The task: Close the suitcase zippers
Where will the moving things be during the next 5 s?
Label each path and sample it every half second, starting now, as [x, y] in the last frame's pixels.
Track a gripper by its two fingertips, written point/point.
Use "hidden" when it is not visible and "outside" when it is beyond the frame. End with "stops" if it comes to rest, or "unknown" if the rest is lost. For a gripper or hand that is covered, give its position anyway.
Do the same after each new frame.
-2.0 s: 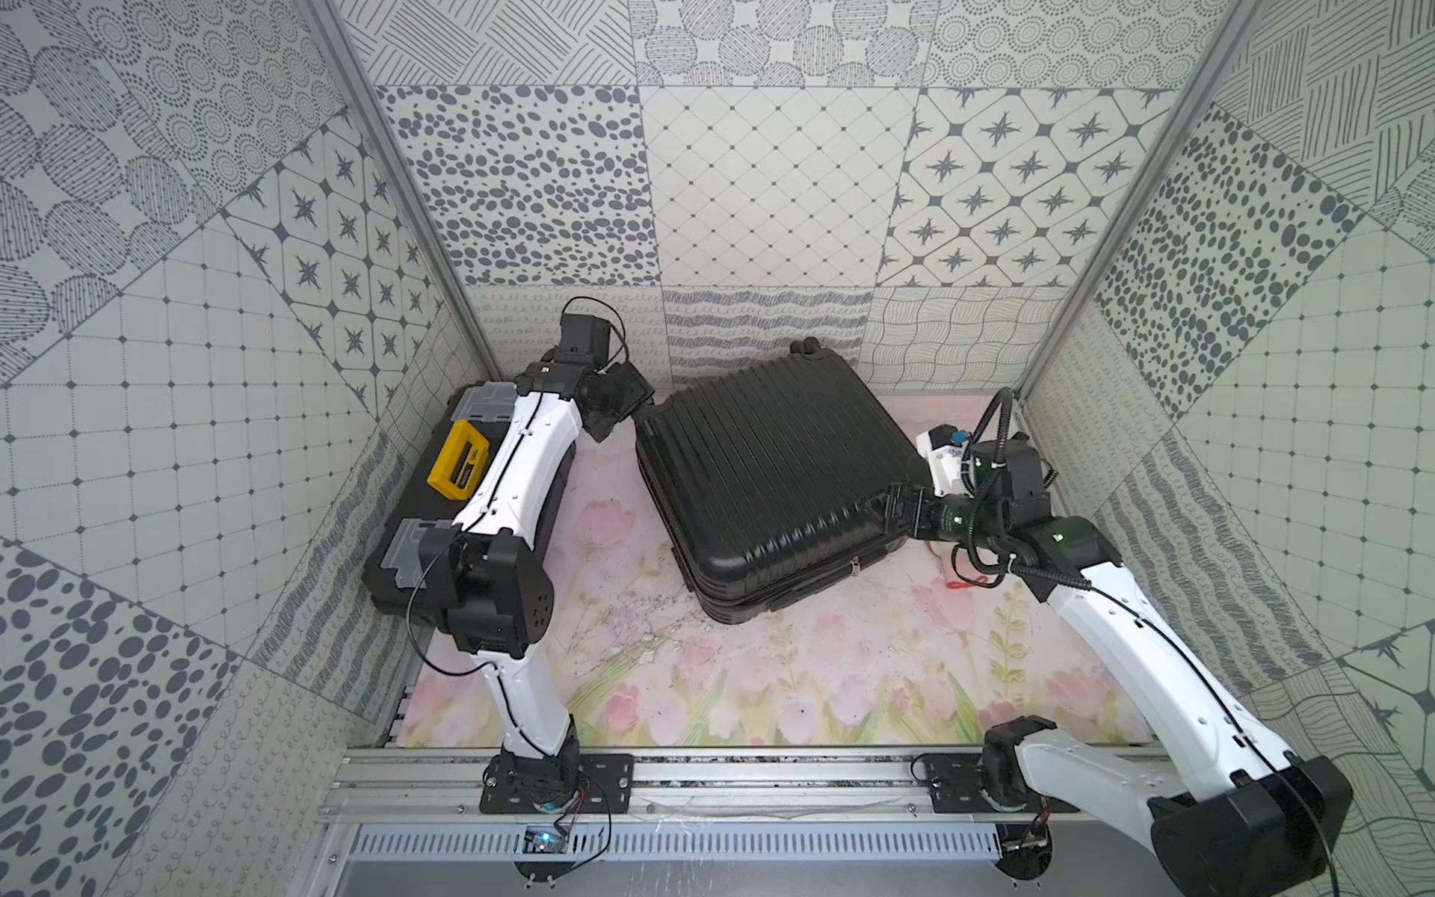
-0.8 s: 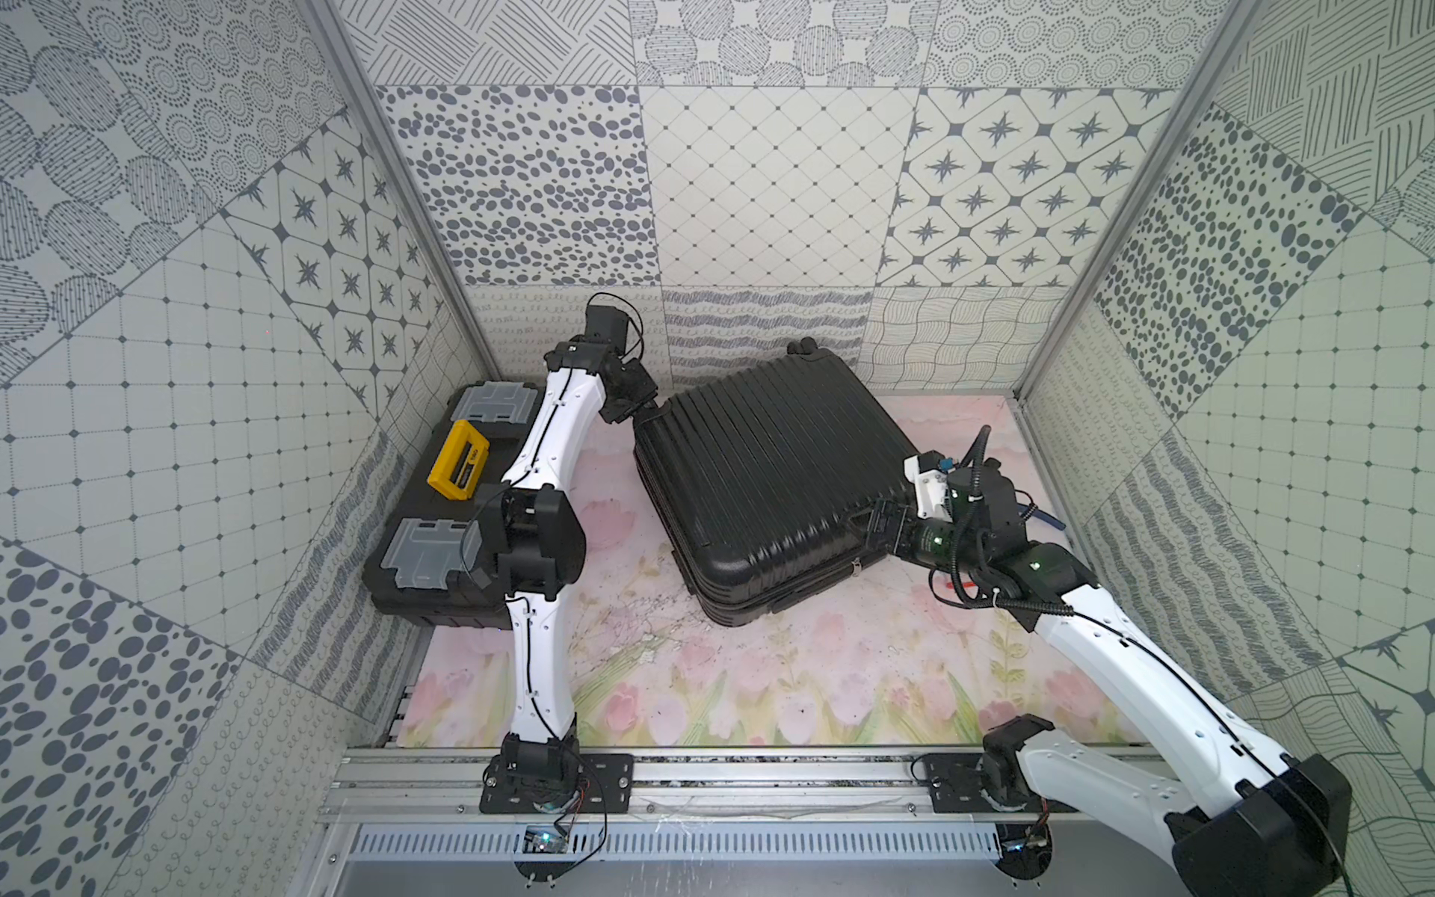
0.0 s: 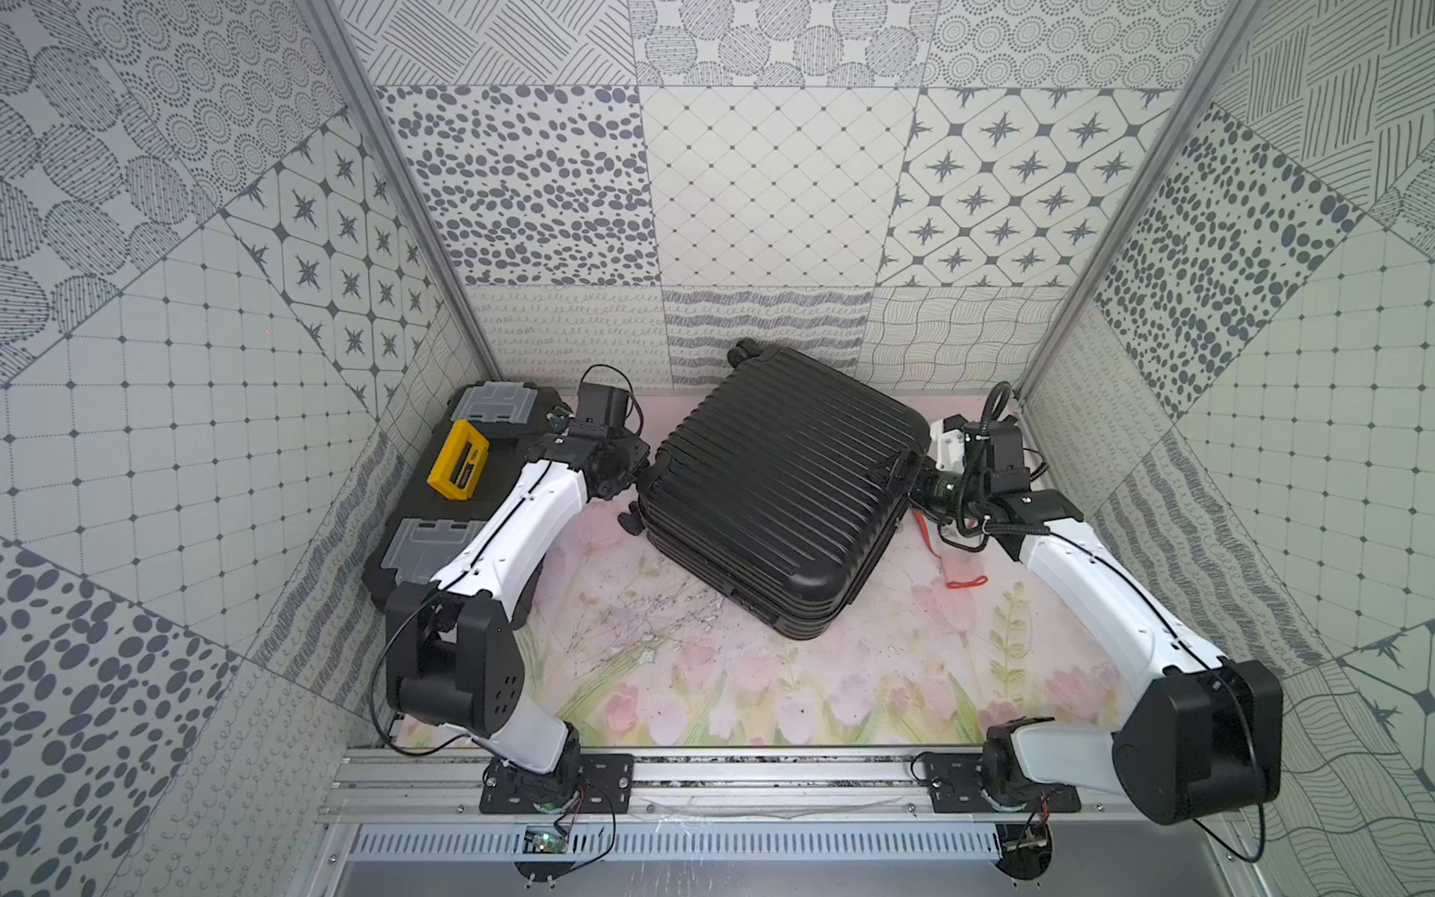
robot's left gripper: [624, 472]/[638, 454] [634, 507]/[649, 480] [600, 507]/[648, 477] [601, 485]/[638, 510] [621, 472]/[626, 519] [640, 476]/[633, 513] stops
robot's right gripper: [868, 470]/[899, 492] [867, 432]/[898, 447] [887, 447]/[925, 456] [896, 477]/[932, 466] [891, 489]/[925, 476] [894, 491]/[926, 480] [900, 489]/[935, 477] [911, 499]/[935, 485] [893, 482]/[905, 470] [883, 485]/[890, 469] [883, 480]/[888, 465]

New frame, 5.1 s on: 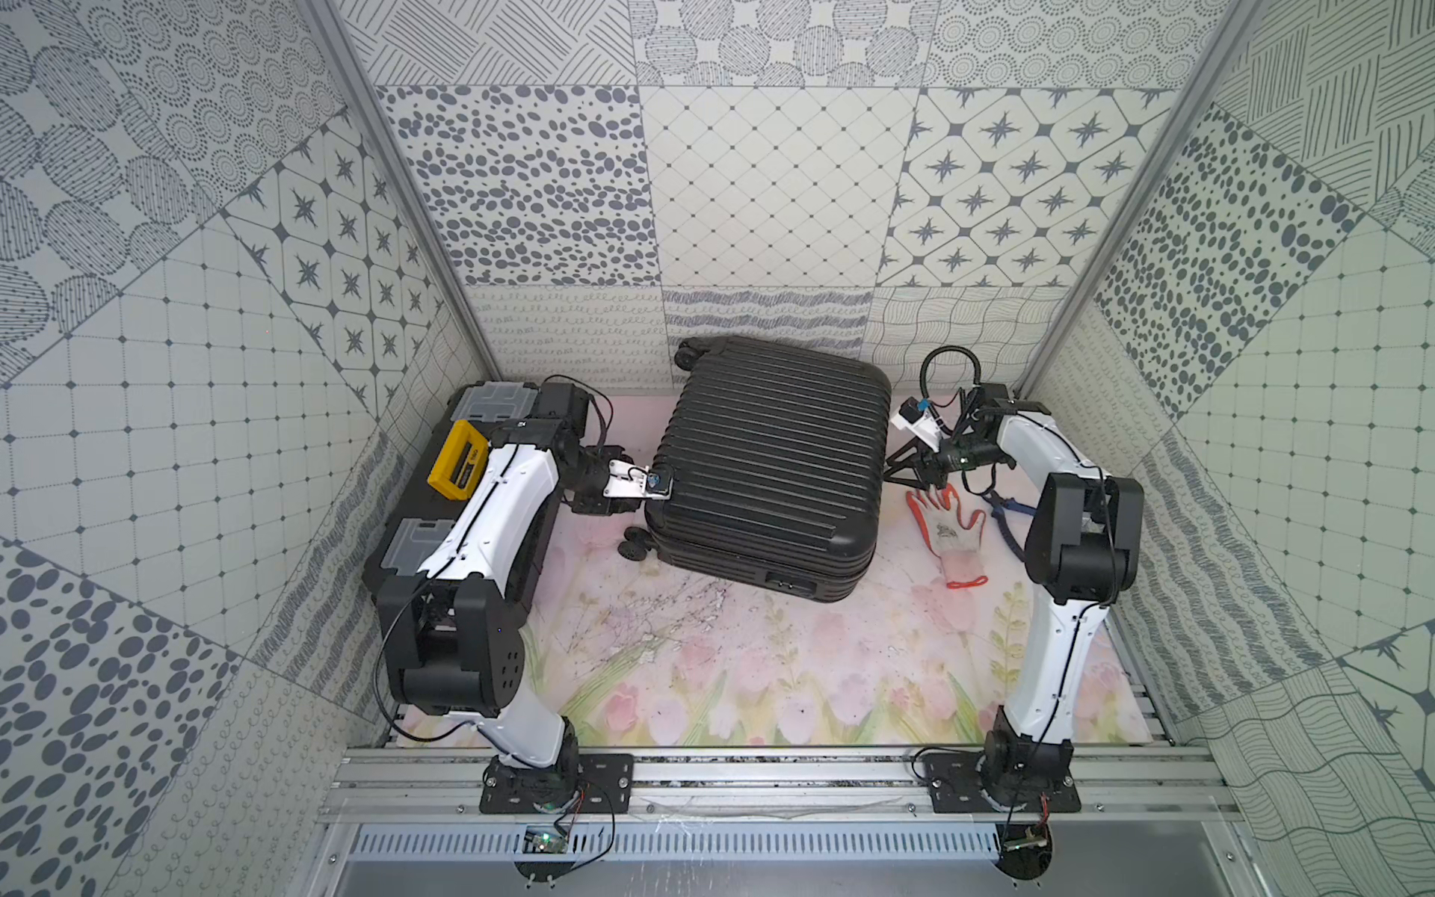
robot's left gripper: [636, 484]/[632, 508] [636, 478]/[632, 502] [636, 474]/[631, 498] [635, 473]/[631, 497] [634, 473]/[633, 497] [635, 475]/[635, 499] [628, 478]/[629, 503] [634, 492]/[636, 518] [648, 501]/[654, 527] [666, 530]/[674, 555] [660, 534]/[666, 567]
robot's right gripper: [883, 477]/[888, 464] [882, 480]/[885, 469] [879, 471]/[881, 466] [879, 476]/[880, 476] [872, 516]/[872, 515] [870, 557]/[871, 555] [850, 593]/[851, 592] [827, 606]/[827, 605] [810, 594]/[811, 593] [806, 600]/[807, 599] [808, 607]/[809, 605]

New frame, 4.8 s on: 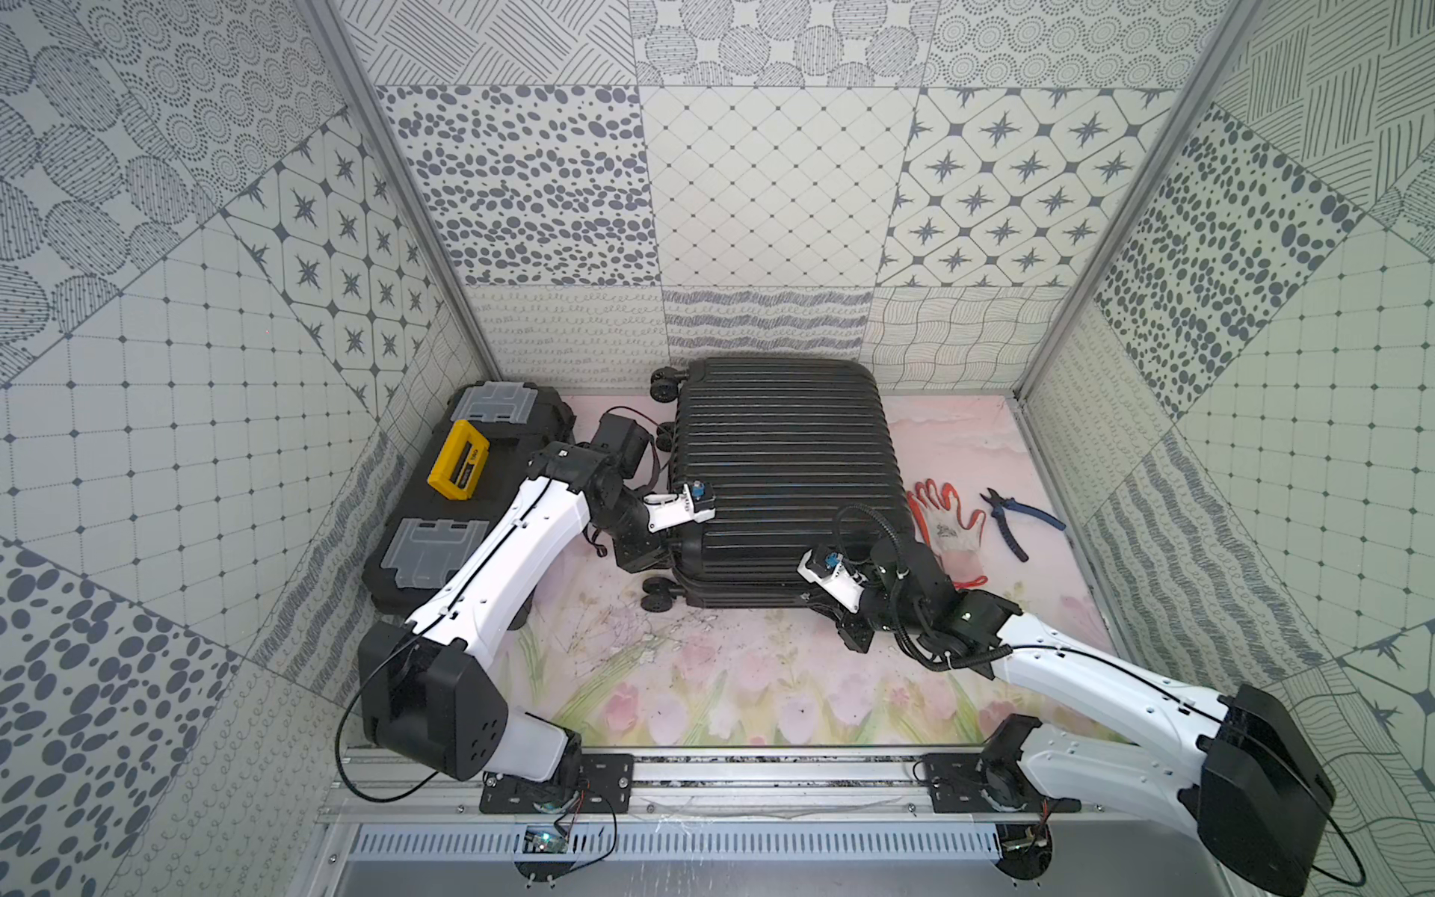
black hard-shell suitcase: [787, 480] [787, 480] [792, 482] [805, 486] [818, 482] stops
robot's left gripper: [664, 536]/[670, 566] [650, 534]/[655, 568] [660, 545]/[662, 568] [689, 574]/[694, 596] [730, 587]/[740, 605] [749, 591]/[760, 608] [756, 590]/[767, 607] [739, 579]/[749, 595] [714, 559]/[733, 601] [653, 516]/[693, 562] [598, 524]/[652, 537]
robot's right gripper: [808, 607]/[809, 605] [811, 606]/[811, 604] [814, 607]/[814, 606] [792, 618]/[793, 616] [765, 626]/[766, 624] [751, 611]/[752, 609] [746, 601]/[755, 595] [777, 617]/[806, 592] [840, 590]/[878, 554] [923, 509]/[976, 495] [977, 518]/[1031, 532]

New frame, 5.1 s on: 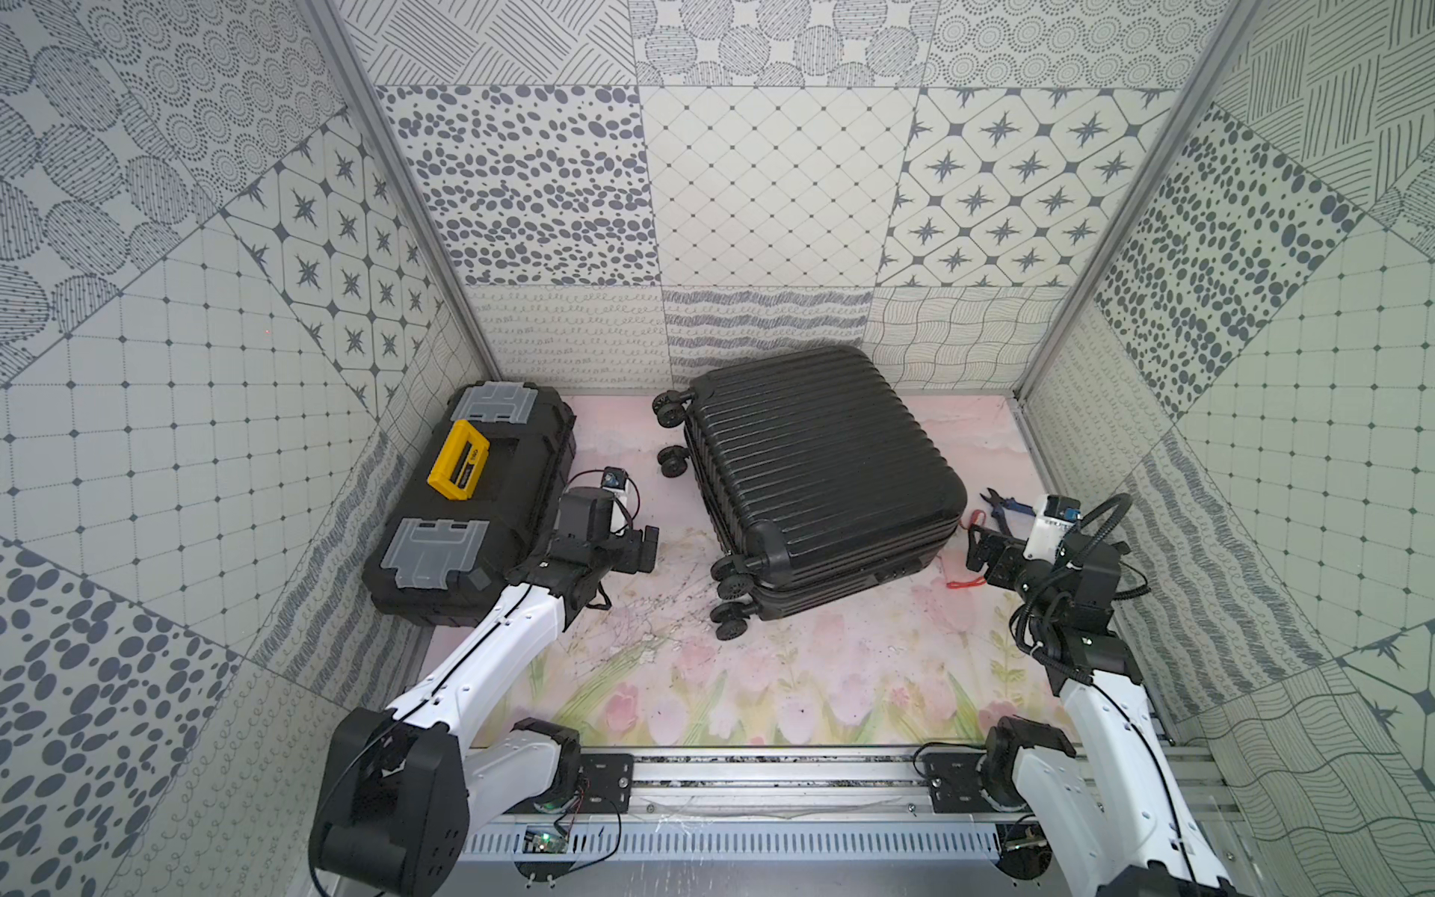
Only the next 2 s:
robot's left gripper: [597, 525]/[651, 534] [595, 518]/[647, 519] [566, 513]/[619, 507] [574, 522]/[626, 519] [580, 517]/[631, 515]

